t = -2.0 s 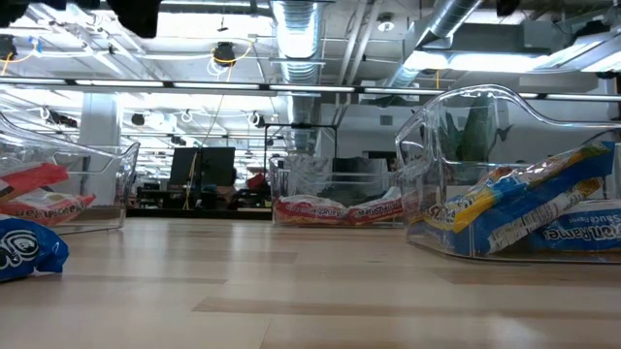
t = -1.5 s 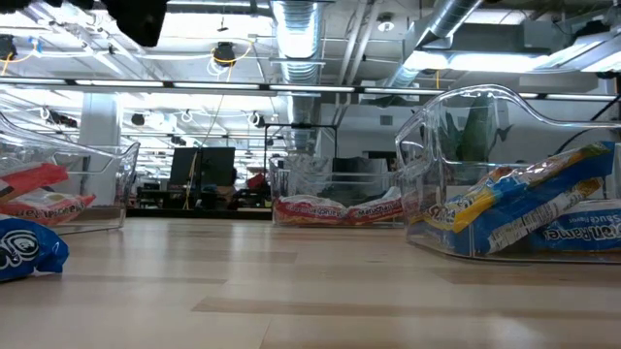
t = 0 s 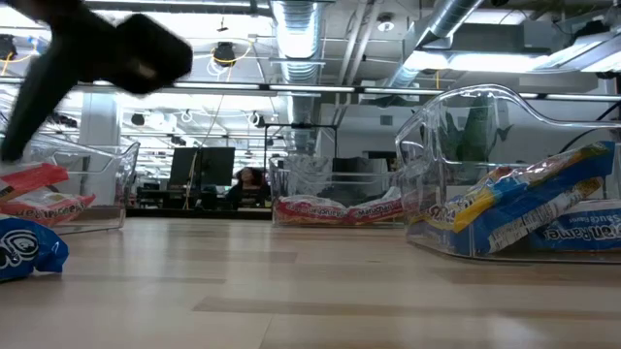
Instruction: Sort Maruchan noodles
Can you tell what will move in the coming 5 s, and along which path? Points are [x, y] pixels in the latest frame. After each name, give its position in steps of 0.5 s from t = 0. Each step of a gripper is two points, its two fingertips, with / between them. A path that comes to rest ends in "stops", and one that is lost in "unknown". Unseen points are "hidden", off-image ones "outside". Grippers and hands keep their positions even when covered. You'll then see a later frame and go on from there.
blue ramen packet: [21, 249] [21, 249] [73, 234] [82, 238] [85, 239] [97, 236] [163, 150] [343, 58] [465, 35] [511, 38] [558, 41]
robot's left gripper: [12, 155]/outside [4, 258]/outside [136, 179]/[136, 179] [184, 99]/[182, 98] [163, 184]/[115, 172] [127, 246]/[81, 233] [166, 175]/[166, 175] [338, 23]/[338, 22] [473, 16]/[473, 16] [523, 55]/[526, 54] outside

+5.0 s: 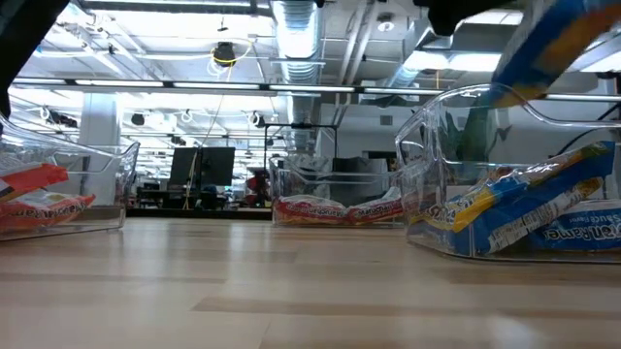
blue ramen packet: [558, 41] [555, 82] [553, 107] [553, 107] [550, 111] [537, 132] [534, 137] stops
robot's left gripper: outside [501, 58]/[505, 39] outside outside outside outside outside outside outside outside outside
robot's right gripper: outside outside outside outside outside [607, 120]/[606, 121] [600, 5]/[595, 11] outside/[543, 2] outside/[539, 5] stops

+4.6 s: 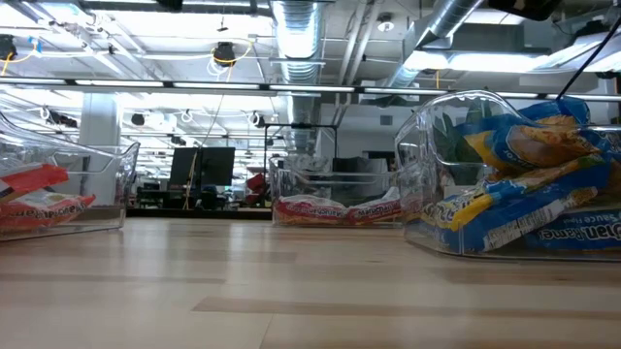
robot's right gripper: outside/[539, 4] [534, 4]/[530, 9] [506, 18]/[504, 23] [508, 18]/[505, 22] [506, 19]/[503, 23] [468, 41]/[466, 44] [437, 59]/[436, 62] outside outside outside outside

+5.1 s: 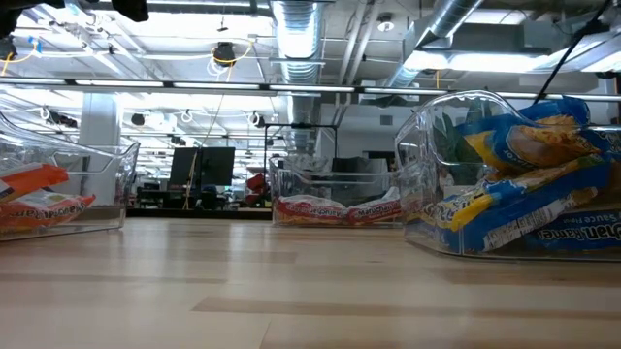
red ramen packet: hidden hidden hidden hidden hidden [329, 170] [329, 191] stops
robot's right gripper: outside outside outside outside [352, 106]/[352, 106] [340, 159]/[340, 159] [324, 148]/[329, 148] [324, 90]/[334, 97] [319, 67]/[328, 77] [345, 31]/[346, 49] outside/[535, 3]

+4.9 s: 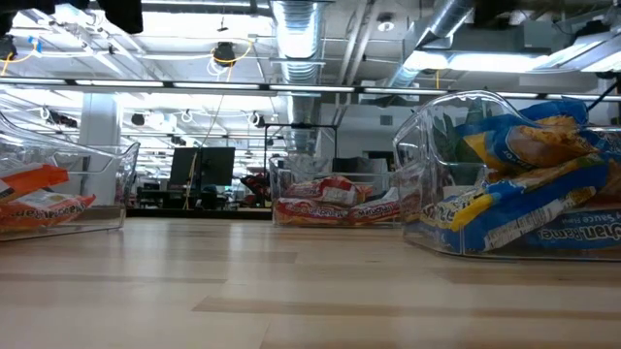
orange ramen packet: hidden hidden hidden hidden hidden hidden [176, 8] [149, 22] [116, 39] [83, 56] [73, 128]
robot's right gripper: outside/[467, 29] outside outside outside outside outside outside outside outside [109, 34]/[109, 34] [85, 72]/[92, 81]

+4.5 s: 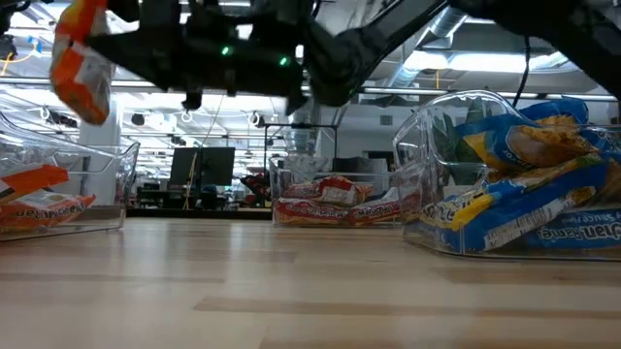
orange ramen packet: [83, 56] [73, 128] [64, 186] stops
robot's left gripper: outside outside outside outside outside outside [127, 25]/[127, 25] [131, 41]/[131, 41] [135, 37]/[135, 37] [145, 51]/[145, 51] [151, 89]/[151, 89]
robot's right gripper: [109, 34]/[109, 34] [85, 72]/[92, 81] [117, 65]/[138, 85] [297, 25]/[296, 48] outside outside outside outside [473, 41]/[473, 41] [483, 60]/[483, 60] [504, 50]/[504, 50]

